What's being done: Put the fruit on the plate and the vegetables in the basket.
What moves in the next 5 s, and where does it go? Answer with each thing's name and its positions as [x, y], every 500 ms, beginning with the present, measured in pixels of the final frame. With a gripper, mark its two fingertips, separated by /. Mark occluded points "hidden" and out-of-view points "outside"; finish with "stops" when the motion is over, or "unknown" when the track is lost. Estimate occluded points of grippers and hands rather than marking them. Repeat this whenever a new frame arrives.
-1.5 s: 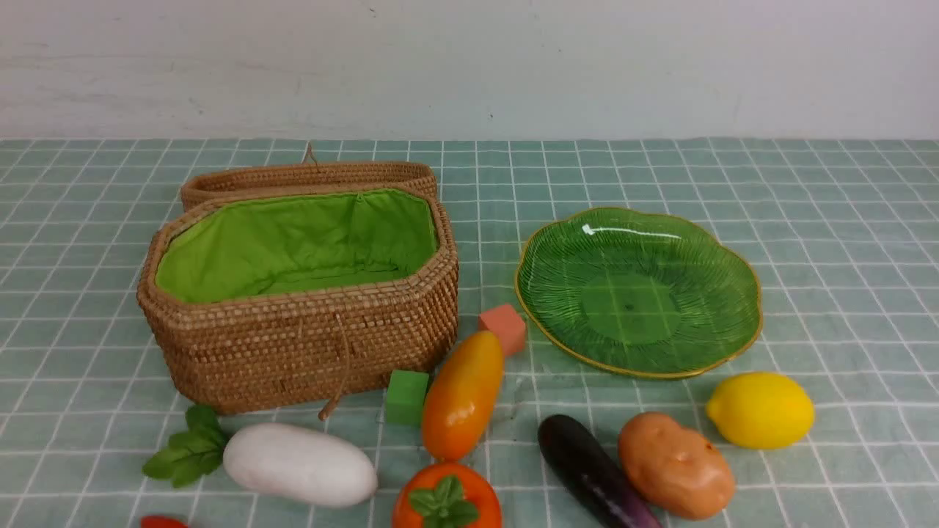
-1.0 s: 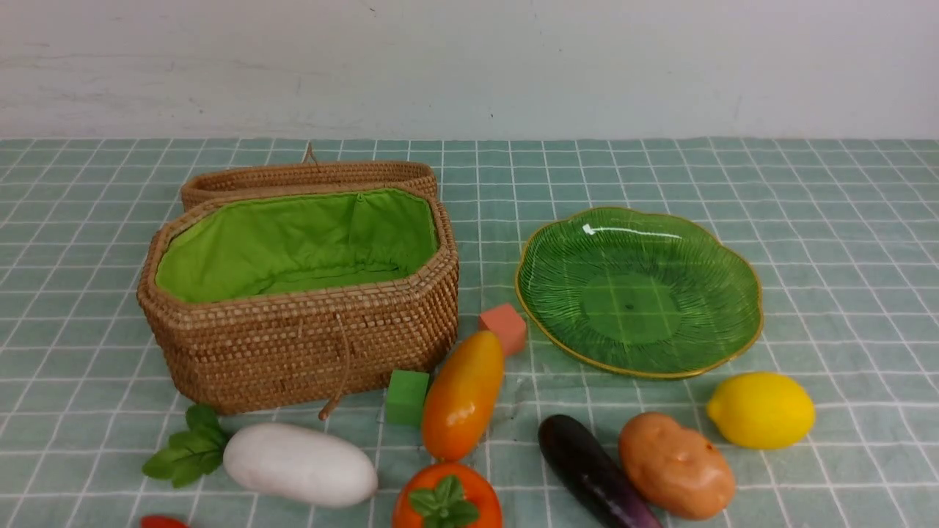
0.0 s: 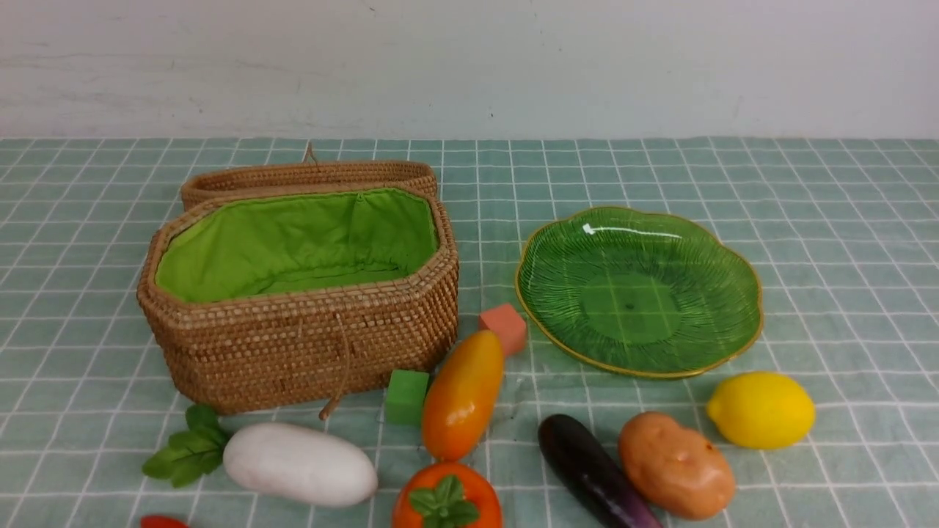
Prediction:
orange carrot with leaves: [164, 524] [164, 524] [164, 524] [164, 524] [164, 524] [164, 524] hidden [262, 305] [289, 207] [286, 296] [286, 296]
robot's left gripper: outside outside outside outside outside outside/[239, 521] outside/[219, 522] [201, 149]/[221, 116] [249, 207]/[259, 166] [241, 210]/[268, 164] [177, 146]/[228, 156]

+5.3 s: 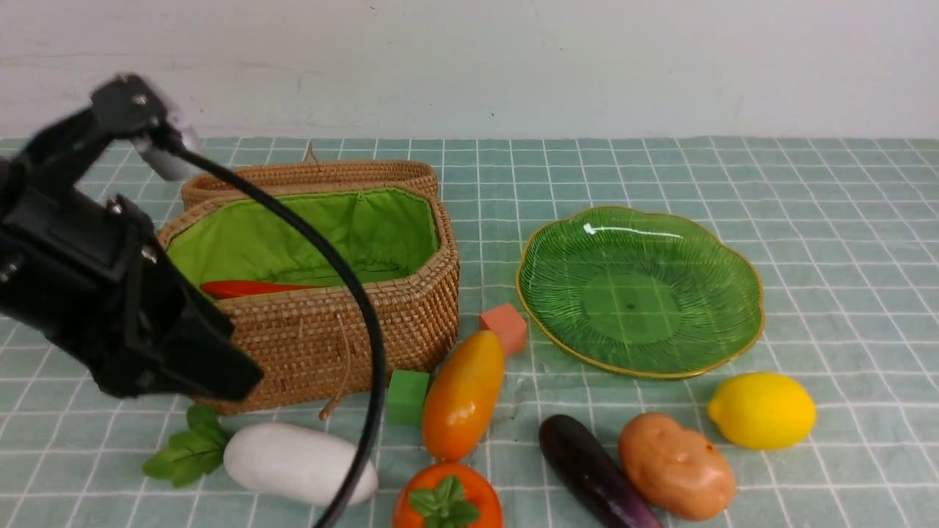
white radish with leaves: [276, 461] [276, 474] [276, 487] [241, 442] [198, 381] [258, 276] [310, 227] [329, 256] [320, 268] stops
robot's left gripper: [223, 342]/[245, 381] [241, 421]/[247, 484] [306, 430]/[310, 491] [278, 505]/outside [220, 364]/[239, 426] [267, 141]/[304, 189] [288, 202]/[330, 256] [207, 209]/[254, 249] outside outside outside

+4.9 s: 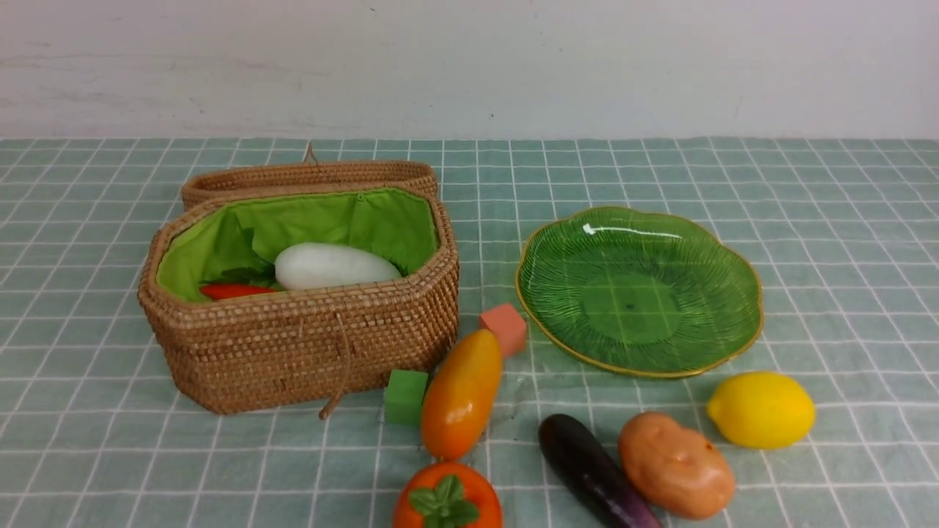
orange-red persimmon: [446, 506] [446, 506] [446, 506] [446, 506] [446, 506] [446, 506] [446, 506] [446, 506] [446, 506] [439, 508] [426, 511]
robot's right gripper: outside outside outside outside outside outside outside outside [677, 402]/[718, 398] [461, 497]/[519, 471] outside/[461, 516]

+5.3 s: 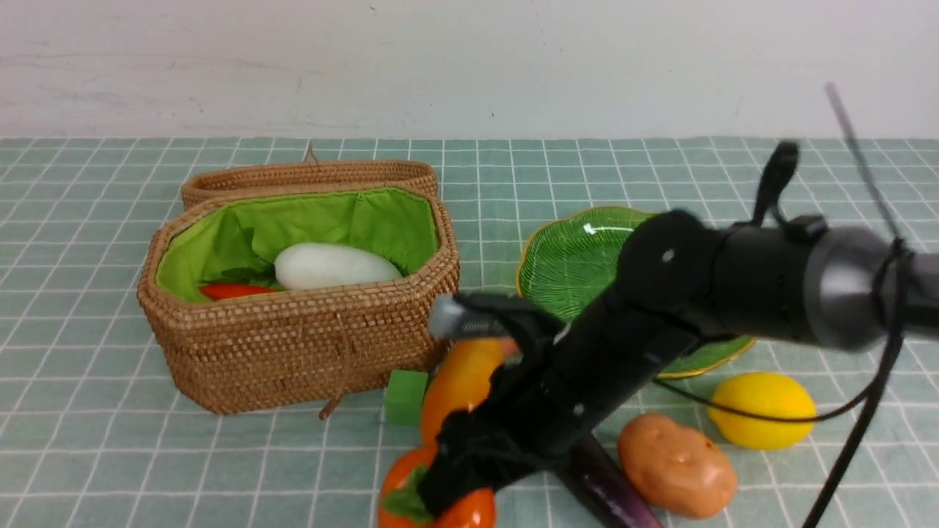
orange-red persimmon: [436, 497] [583, 257] [628, 274] [643, 273] [642, 272] [645, 275] stops
brown potato: [676, 465] [676, 465] [676, 465] [676, 465] [672, 459] [669, 455] [685, 473] [637, 375] [424, 190] [336, 203] [380, 244]
robot's right gripper: [425, 514]/[469, 499] [619, 199]/[656, 215] [614, 262]/[658, 276] [670, 288]/[727, 296] [630, 462]/[683, 428] [627, 463]/[676, 431] [651, 484]/[696, 445] [626, 390]/[672, 352] [363, 177]/[414, 145] [299, 198]/[356, 171] [442, 177]/[482, 136]

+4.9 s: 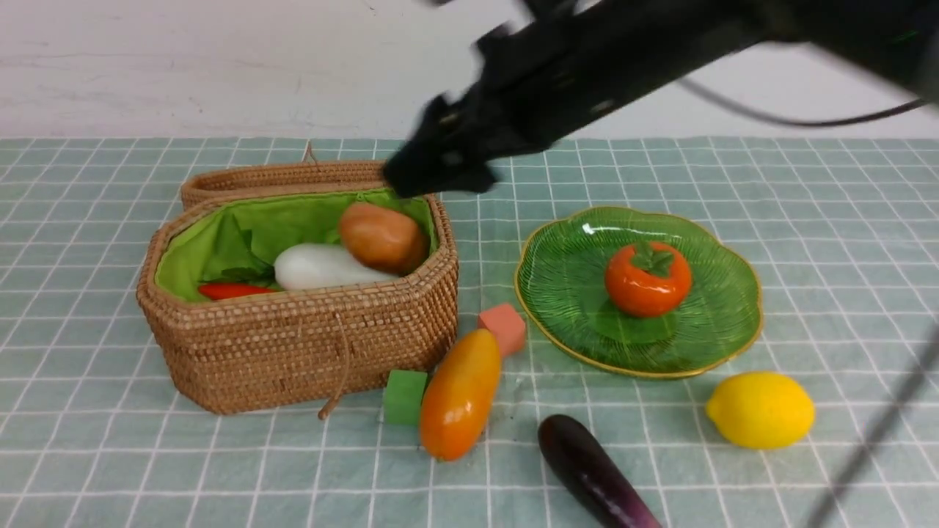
brown potato: [383, 238] [367, 274] [367, 274] [367, 274] hidden hidden [371, 273] stops
purple eggplant: [599, 477] [596, 471] [582, 441] [507, 279] [383, 283] [259, 288] [235, 289] stops
yellow lemon: [761, 411] [761, 411] [761, 411] [761, 411] [761, 411] [761, 411] [761, 411] [761, 411] [766, 425] [756, 416] [858, 422]
robot's right gripper: [400, 179]/[444, 139] [568, 423]/[616, 384] outside/[635, 513] [506, 301]/[531, 281] [255, 223]/[274, 188] [277, 285]/[320, 228] [690, 320]/[734, 275] [765, 402]/[783, 342] [759, 441]/[771, 388] [720, 284]/[723, 276] [741, 292]/[778, 267]

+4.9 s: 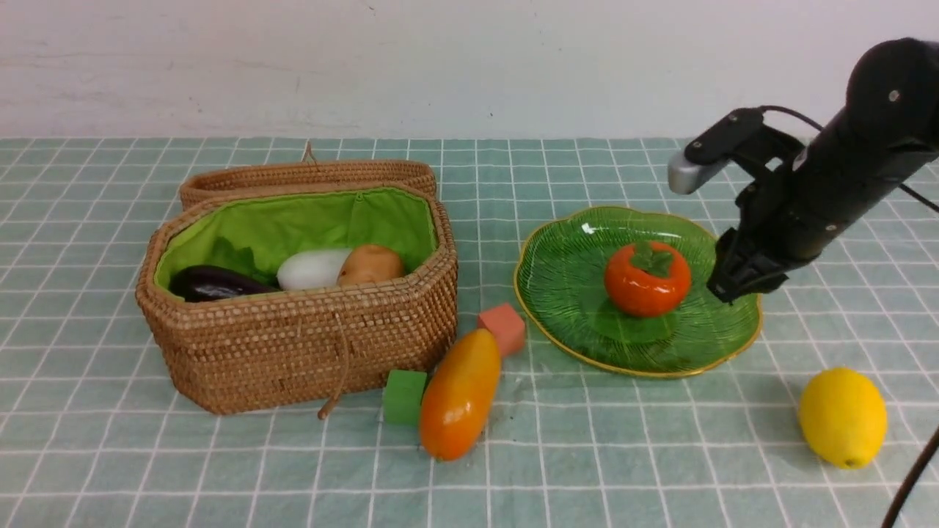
orange-red persimmon: [648, 279] [648, 279] [648, 279] [649, 278] [651, 276] [635, 261] [634, 250] [653, 249] stops
yellow lemon: [842, 418] [920, 437] [930, 430] [864, 386] [747, 319] [702, 302] [692, 299] [703, 299] stops
orange mango: [462, 395] [462, 395] [462, 395] [462, 395] [462, 395] [462, 395] [462, 395] [485, 376] [542, 331] [599, 285] [597, 277]
robot's right gripper: [716, 291]/[735, 273] [863, 384]/outside [910, 432]/outside [879, 379]/outside [703, 306]/[758, 313] [699, 279]/[763, 288] [547, 260]/[604, 252] [440, 336]/[506, 346] [450, 396]/[508, 394] [569, 240]/[624, 239] [563, 264]/[629, 260]

